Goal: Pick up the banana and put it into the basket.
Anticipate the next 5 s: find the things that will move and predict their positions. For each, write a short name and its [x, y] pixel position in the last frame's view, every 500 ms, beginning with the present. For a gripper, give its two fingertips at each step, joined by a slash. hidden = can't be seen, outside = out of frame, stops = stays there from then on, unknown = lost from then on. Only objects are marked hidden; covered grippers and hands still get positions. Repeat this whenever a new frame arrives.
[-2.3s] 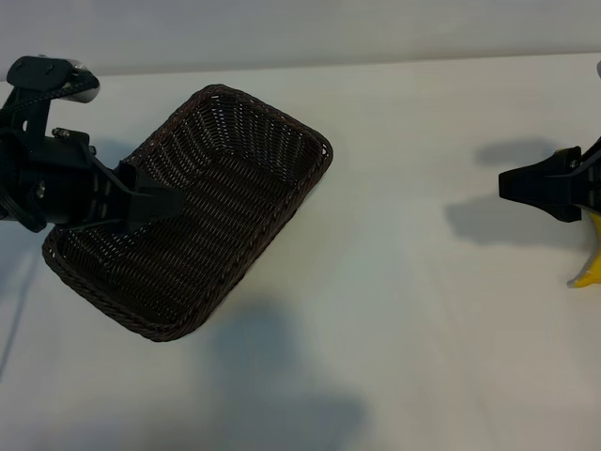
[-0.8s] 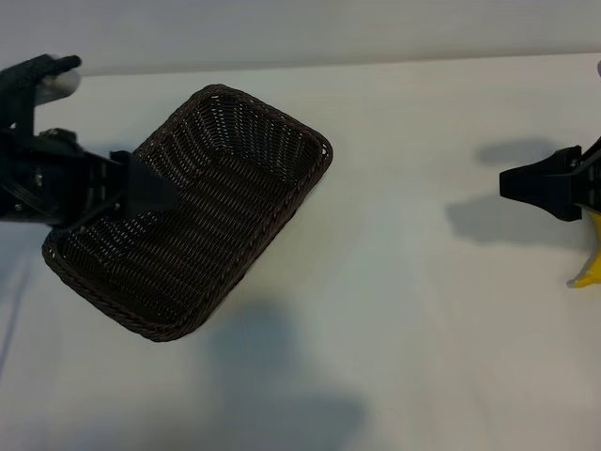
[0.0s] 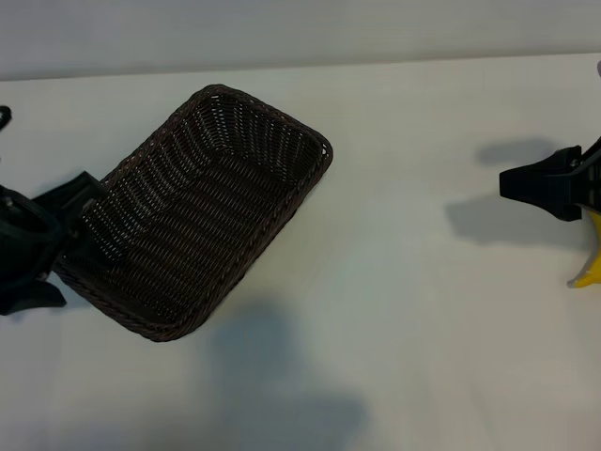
dark brown wicker basket: [188, 212] [188, 212] [188, 212] [188, 212] [196, 207] [203, 196] [228, 169] [261, 151] [306, 186] [327, 200] [328, 201]
robot's left gripper: [57, 292]/[99, 257] [59, 312]/[98, 275] [73, 312]/[111, 277] [93, 307]/[127, 274] [104, 305]/[127, 283] [111, 287]/[122, 276] [103, 185]/[116, 177] [141, 146]/[153, 144] [201, 188]/[212, 187] [217, 199]/[228, 197] [204, 193]/[237, 188]

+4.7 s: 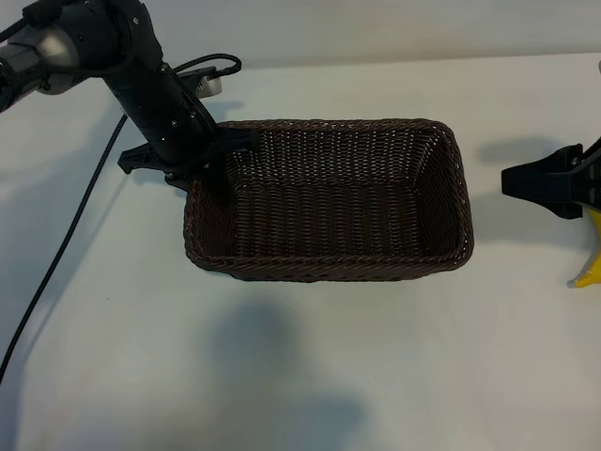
robot's left gripper: [216, 199]/[229, 198] [181, 174]/[221, 171] [56, 133]/[102, 133] outside/[47, 114] outside outside outside outside outside stops
robot's right gripper: [509, 183]/[543, 178] [510, 186]/[544, 180] [510, 186]/[544, 181] [511, 187]/[545, 182] [511, 196]/[545, 192] [515, 211]/[550, 207] [527, 185]/[564, 182] outside outside outside outside

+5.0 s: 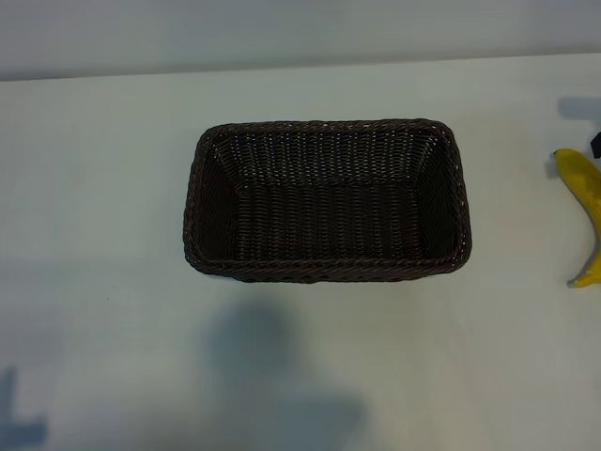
yellow banana: [593, 216] [593, 216] [596, 213] [588, 133] [480, 141] [371, 150] [333, 185] [336, 198] [338, 205] stops
robot's right gripper: outside [597, 218]/outside [598, 226]/outside [583, 141]/outside [415, 145]/[435, 124] [343, 151]/[349, 119] [339, 196]/[344, 168] [343, 206]/[349, 175] [332, 180]/[348, 142] [452, 85]/[489, 64] [563, 55]/outside

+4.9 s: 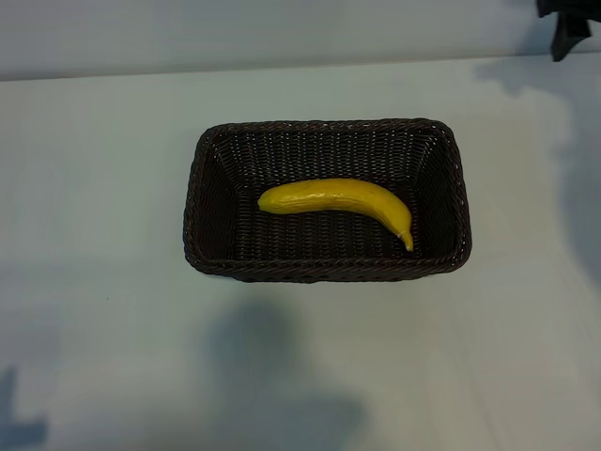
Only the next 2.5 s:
robot's right gripper: [560, 55]/outside outside outside outside outside outside

